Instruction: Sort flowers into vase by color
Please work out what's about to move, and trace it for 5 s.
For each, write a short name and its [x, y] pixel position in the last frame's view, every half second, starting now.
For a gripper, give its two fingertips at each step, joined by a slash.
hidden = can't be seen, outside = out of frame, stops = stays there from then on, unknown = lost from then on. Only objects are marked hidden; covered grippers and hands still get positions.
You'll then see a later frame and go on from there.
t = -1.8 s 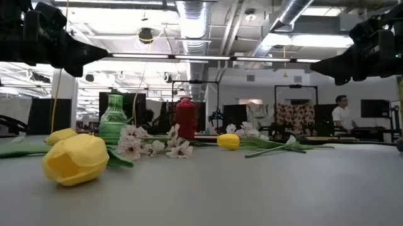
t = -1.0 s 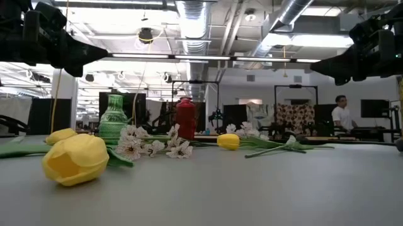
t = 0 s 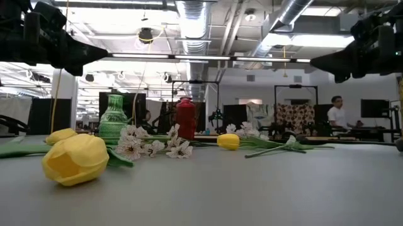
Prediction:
black tulip: [400, 145] [400, 145] [400, 145] [400, 145] [400, 145] [400, 145] [400, 145] [396, 145] [392, 144] [382, 123] [360, 82]
robot's right gripper: [310, 63]/[310, 64] [313, 29]/[311, 39] [310, 33]/[312, 47] [349, 68]/[366, 80] outside outside outside outside outside outside [361, 79]/[361, 79]

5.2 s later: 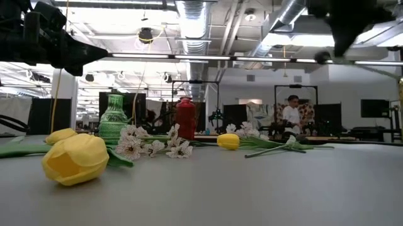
black tulip: [350, 63] [339, 27] [345, 4] [368, 4] [361, 8] [342, 16] [344, 23] [348, 27] hidden hidden hidden
robot's right gripper: [339, 54]/[339, 54] [322, 19]/[322, 19] outside outside outside [343, 16]/[343, 16] [367, 26]/[366, 26] [366, 25]/[363, 27] outside/[388, 7] outside outside

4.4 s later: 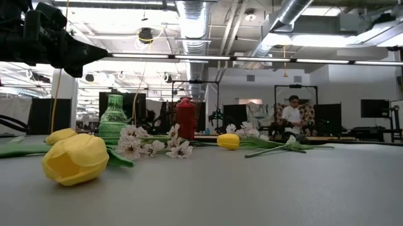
robot's right gripper: outside outside outside outside outside/[305, 2] [285, 38]/[290, 39] [295, 73]/[301, 74] [295, 104]/[302, 105] [291, 123]/[299, 124] [290, 138]/[298, 139] [293, 144]/[301, 145]

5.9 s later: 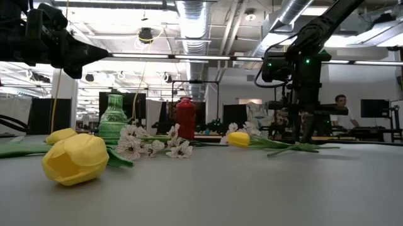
black tulip: [295, 146] [294, 146] [295, 146] [300, 145] [305, 144] [307, 133] [301, 78] [347, 33] hidden hidden hidden
yellow tulip: [265, 143] [264, 143] [265, 143] [268, 144] [271, 144] stops
robot's right gripper: [296, 143]/[305, 144] [301, 138]/[309, 138] [299, 141]/[307, 142] [296, 145]/[304, 145] [299, 149]/[301, 149] [280, 132]/[281, 132] [290, 80]/[291, 81] [315, 14]/[316, 14] outside outside outside

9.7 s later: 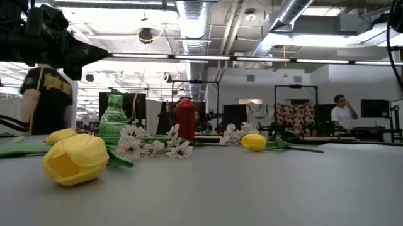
robot's left gripper: [106, 55]/[106, 55] [107, 55]/[107, 55] [107, 55]/[107, 55] [107, 55]/[107, 55] [107, 54]/[107, 54] [111, 50]/[110, 45] [111, 62]/[112, 55] [66, 79]/[67, 70] [52, 97]/[56, 89] [39, 103]/[45, 98] [41, 142]/[47, 140]
robot's right gripper: outside outside outside outside outside [327, 5]/[326, 13] [321, 13]/[320, 19] [317, 19]/[317, 25] stops

